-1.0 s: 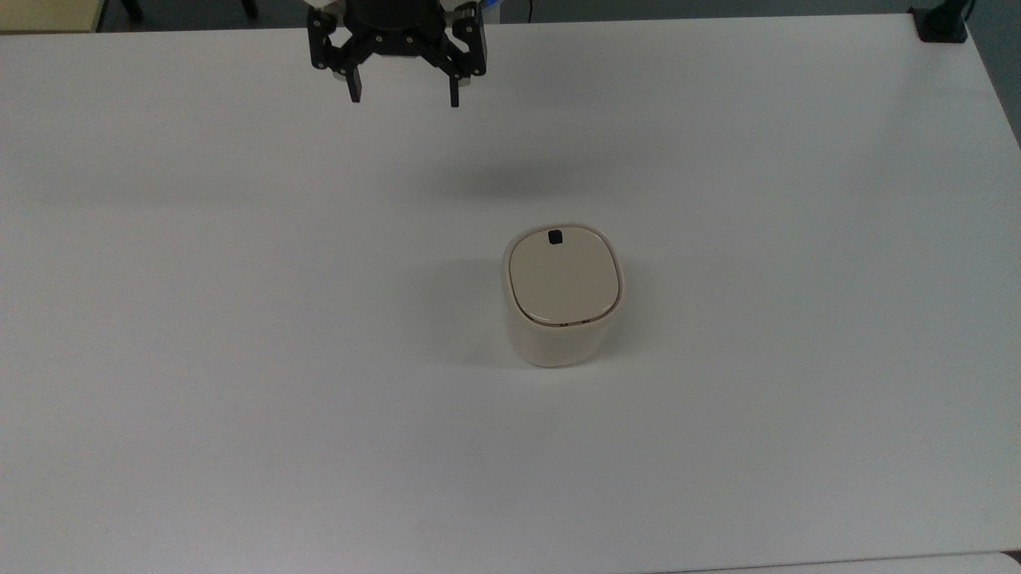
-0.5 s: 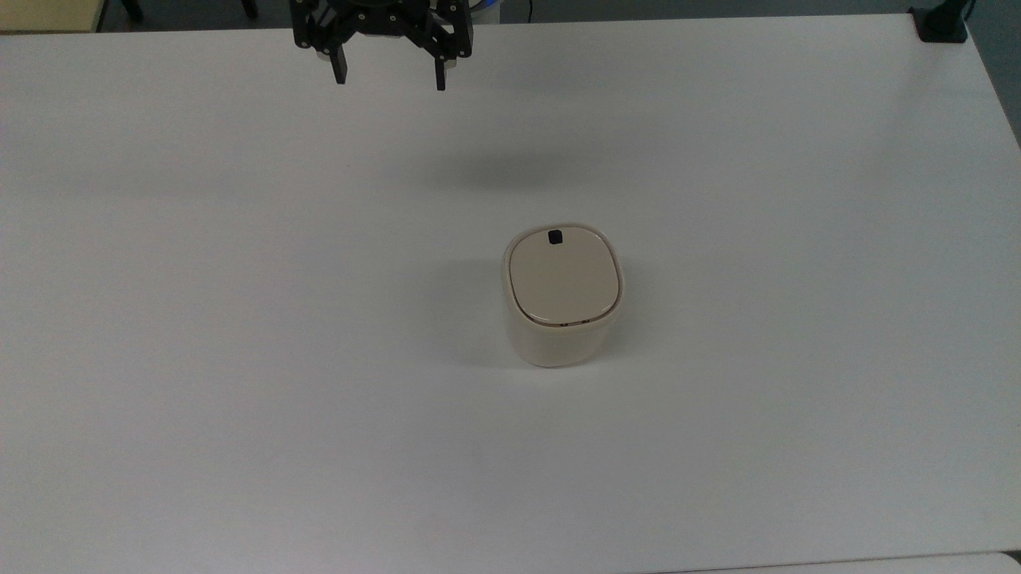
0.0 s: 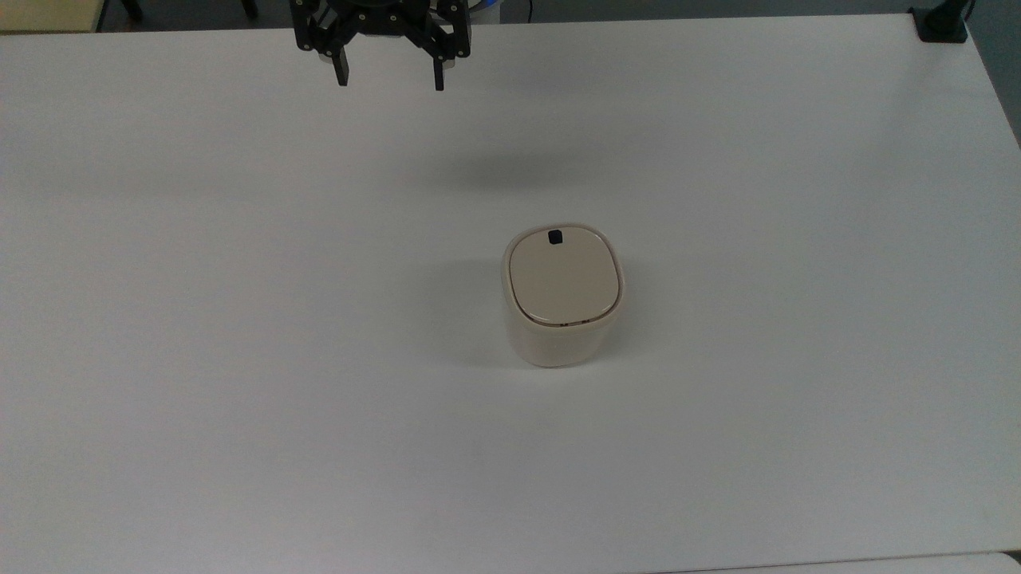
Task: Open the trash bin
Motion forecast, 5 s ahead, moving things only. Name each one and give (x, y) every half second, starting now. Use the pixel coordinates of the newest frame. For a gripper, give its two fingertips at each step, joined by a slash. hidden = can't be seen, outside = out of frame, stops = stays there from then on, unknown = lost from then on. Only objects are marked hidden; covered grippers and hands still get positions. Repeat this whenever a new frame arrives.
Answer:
gripper: (349, 81)/(436, 85) (385, 94)/(408, 95) (403, 101)/(404, 101) (480, 170)/(481, 169) (559, 231)/(560, 231) (565, 246)/(565, 246) (564, 249)/(565, 248) (511, 199)/(513, 199) (383, 90)/(386, 90) (340, 61)/(387, 62) (308, 51)/(400, 55)

